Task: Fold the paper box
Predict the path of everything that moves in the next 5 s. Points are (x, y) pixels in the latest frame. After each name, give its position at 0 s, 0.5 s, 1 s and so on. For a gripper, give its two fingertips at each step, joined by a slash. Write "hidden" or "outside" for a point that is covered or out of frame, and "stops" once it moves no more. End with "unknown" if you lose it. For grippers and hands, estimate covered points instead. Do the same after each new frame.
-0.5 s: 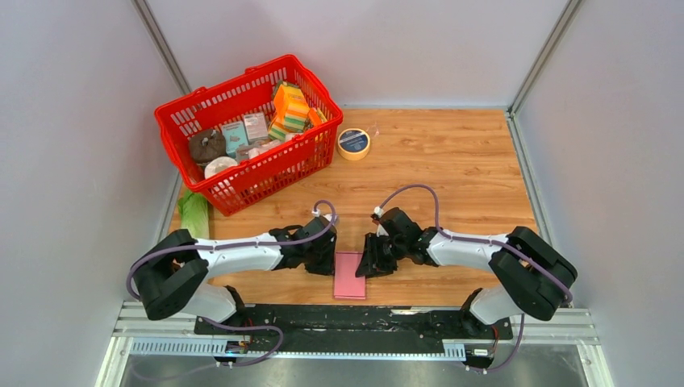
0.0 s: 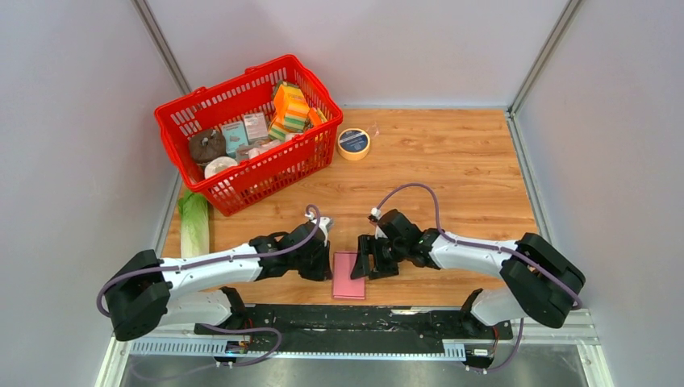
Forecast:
pink paper box: (349, 275) (347, 276) (345, 277) (346, 275) (347, 273) (352, 272) (363, 273) (379, 273) (396, 272) (407, 271) (403, 269)
robot's left gripper: (331, 276)/(331, 276) (332, 293)/(332, 293) (330, 294)/(330, 294) (312, 265)/(312, 265) (334, 257)/(334, 257) (316, 256)/(325, 257) (334, 272)/(342, 274) (380, 265)/(385, 266) (392, 264)/(399, 265) (400, 267)/(403, 267) (388, 236)/(393, 236)
robot's right gripper: (351, 277)/(369, 277) (347, 290)/(365, 289) (342, 285)/(360, 288) (351, 260)/(373, 261) (343, 259)/(362, 261) (363, 258)/(391, 255) (358, 268)/(385, 270) (405, 247)/(436, 253) (417, 249)/(444, 264) (400, 260)/(420, 272) (399, 237)/(415, 247)

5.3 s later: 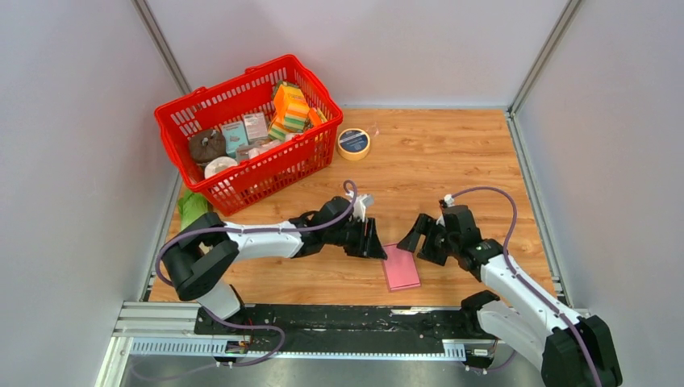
pink paper box: (401, 267) (398, 260) (397, 233) (397, 192) (397, 169) (395, 165) (393, 164) hidden hidden (406, 145) (405, 141)
robot's left gripper: (379, 256)/(386, 257) (382, 269)/(388, 269) (385, 227)/(390, 227) (396, 179)/(400, 179) (405, 155)/(410, 154) (387, 169)/(393, 170) (345, 177)/(356, 181) (309, 207)/(321, 211) (312, 212)/(324, 216) stops
robot's right gripper: (398, 246)/(417, 254) (398, 258)/(408, 262) (397, 239)/(406, 244) (401, 193)/(410, 200) (406, 158)/(417, 167) (401, 143)/(414, 151) (397, 178)/(422, 186) (386, 186)/(406, 190) (396, 171)/(413, 174) (416, 167)/(431, 169) (416, 159)/(431, 162)

